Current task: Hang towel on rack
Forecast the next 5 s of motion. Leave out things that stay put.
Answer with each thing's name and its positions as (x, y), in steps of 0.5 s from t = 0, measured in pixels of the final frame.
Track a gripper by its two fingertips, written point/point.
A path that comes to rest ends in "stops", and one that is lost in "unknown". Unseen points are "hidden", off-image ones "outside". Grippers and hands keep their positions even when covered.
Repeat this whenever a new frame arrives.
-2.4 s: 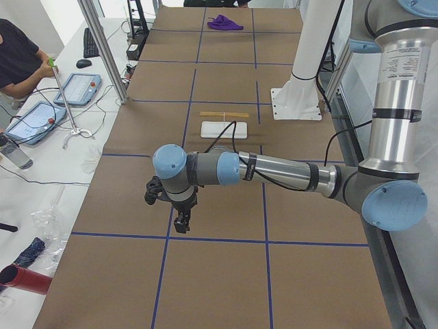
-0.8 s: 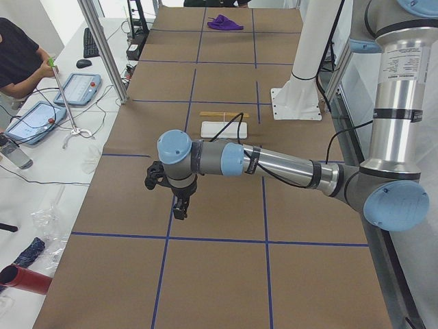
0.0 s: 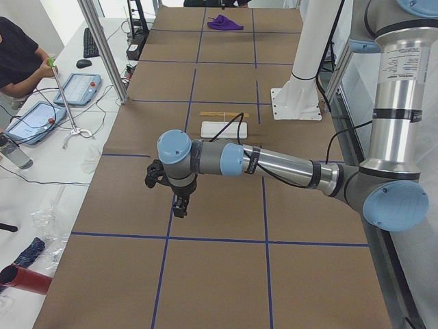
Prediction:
purple towel: (224, 24) (224, 24) (224, 24) (224, 24) (222, 25) (219, 27) (215, 30) (214, 41) (212, 52) (212, 58) (214, 56)
robot's left gripper: (184, 213)/(192, 190) (184, 213)/(192, 190) (183, 212)/(192, 189) (182, 211)/(191, 188) (182, 210)/(191, 187) (182, 210)/(191, 187) (177, 201)/(188, 179) (183, 175)/(191, 155) (195, 143)/(196, 123) (206, 106)/(200, 90) (214, 89)/(205, 75)
robot's right gripper: (224, 10)/(221, 6) (225, 13)/(223, 7) (222, 18)/(221, 12) (221, 20)/(220, 15) (217, 18)/(217, 17) (213, 9)/(213, 8) (215, 9)/(215, 9) (209, 22)/(209, 22) (209, 36)/(210, 36) stops

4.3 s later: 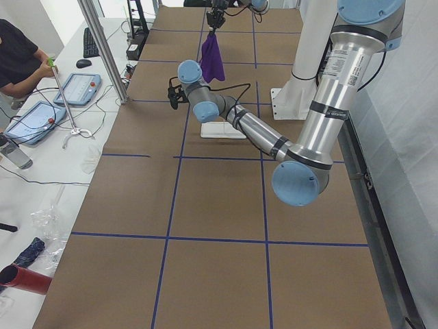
purple towel: (211, 59) (214, 56) (216, 54) (218, 52) (219, 51) (220, 50) (219, 56) (213, 98) (213, 101) (213, 106) (213, 111)
robot's left gripper: (200, 117)/(197, 99) (213, 93)/(204, 79) (216, 84)/(206, 71) (216, 84)/(206, 72) (219, 83)/(209, 72) (219, 82)/(212, 74) (215, 79)/(215, 78) (212, 80)/(212, 80) (207, 82)/(207, 82) (205, 94)/(205, 94) (210, 109)/(209, 108)
robot's right gripper: (211, 37)/(211, 37) (209, 36)/(209, 36) (212, 36)/(213, 36) (214, 33)/(214, 33) (215, 30)/(215, 30) (216, 29)/(216, 30) (217, 30)/(217, 31) (215, 30)/(221, 34) (213, 30)/(222, 33) (210, 32)/(218, 33) (208, 32)/(215, 32)

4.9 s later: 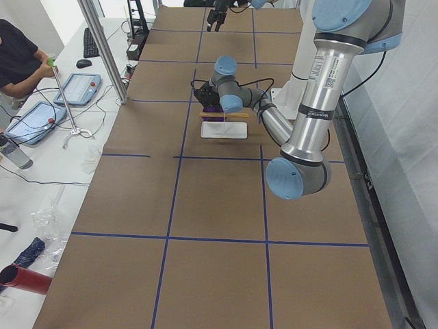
purple towel: (213, 110) (213, 113) (214, 116) (214, 119) stops
robot's left gripper: (208, 105)/(208, 105) (210, 120)/(210, 120) (210, 127)/(209, 126) (209, 134)/(209, 134) (212, 146)/(206, 139) (212, 154)/(205, 139) (200, 170)/(200, 153) (190, 202)/(199, 183) (202, 223)/(210, 200) (209, 224)/(214, 201) (208, 224)/(214, 201)
robot's right gripper: (208, 32)/(216, 32) (206, 32)/(213, 31) (206, 32)/(213, 30) (206, 32)/(213, 30) (206, 32)/(213, 30) (207, 31)/(212, 28) (211, 26)/(214, 20) (215, 14)/(214, 7) (221, 7)/(218, 1) stops

